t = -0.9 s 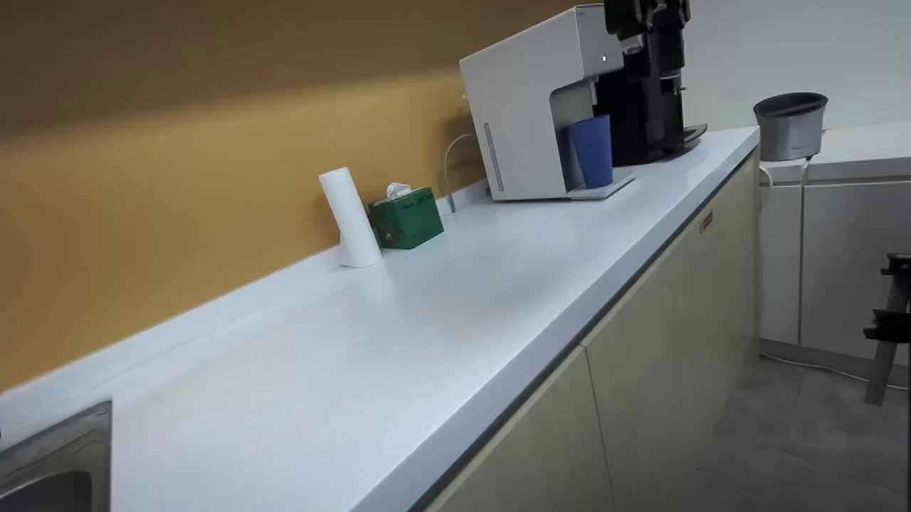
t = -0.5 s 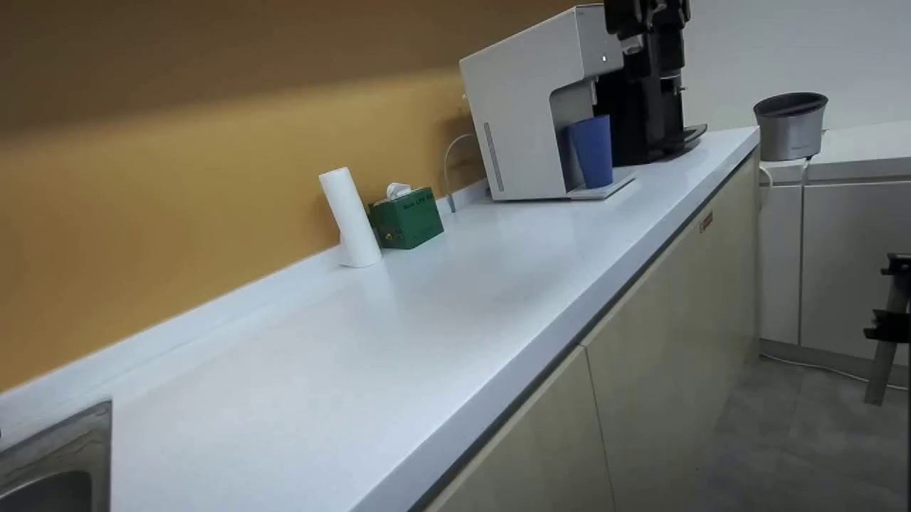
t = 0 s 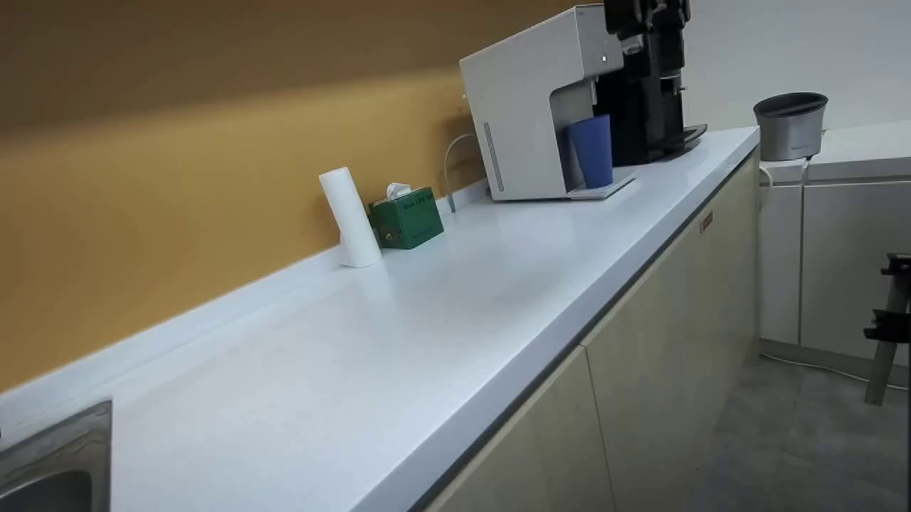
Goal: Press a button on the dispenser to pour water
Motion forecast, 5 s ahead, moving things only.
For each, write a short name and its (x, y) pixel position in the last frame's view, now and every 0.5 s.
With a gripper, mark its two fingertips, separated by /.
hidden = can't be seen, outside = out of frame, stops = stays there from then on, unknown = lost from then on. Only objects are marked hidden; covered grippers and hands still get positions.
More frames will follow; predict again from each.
gripper: (670, 75)/(641, 84) (651, 65)/(612, 75) (653, 42)/(611, 60) (658, 34)/(613, 51) (666, 25)/(624, 42) (649, 43)/(630, 50) (625, 50)/(625, 50) (621, 50)/(620, 50) (609, 58)/(609, 58) (616, 53)/(616, 53) (618, 56)/(618, 56)

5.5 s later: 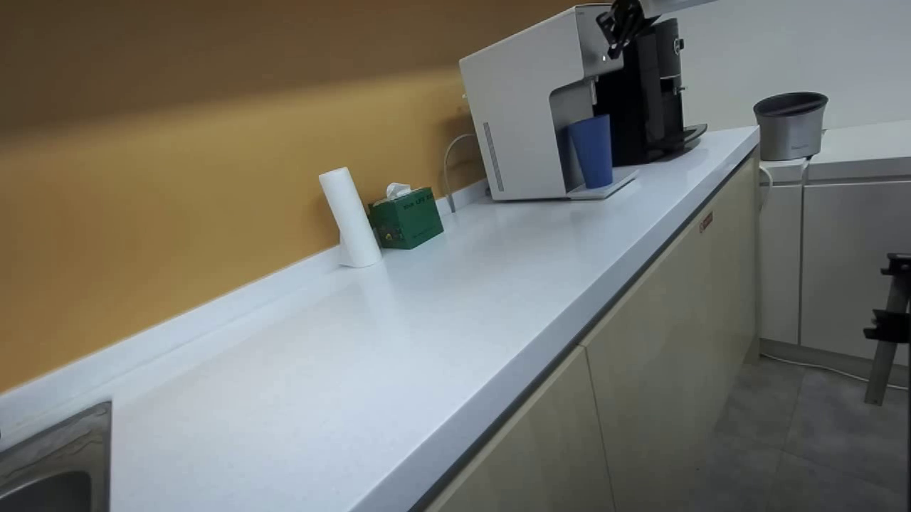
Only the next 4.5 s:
gripper: (612, 56)/(611, 56) (612, 57)/(611, 57) (609, 61)/(609, 62) (608, 62)/(608, 62) (608, 62)/(608, 62) (612, 51)/(612, 51) (638, 36)/(635, 37) (641, 23)/(618, 30) (654, 23)/(615, 36) (657, 32)/(617, 45)

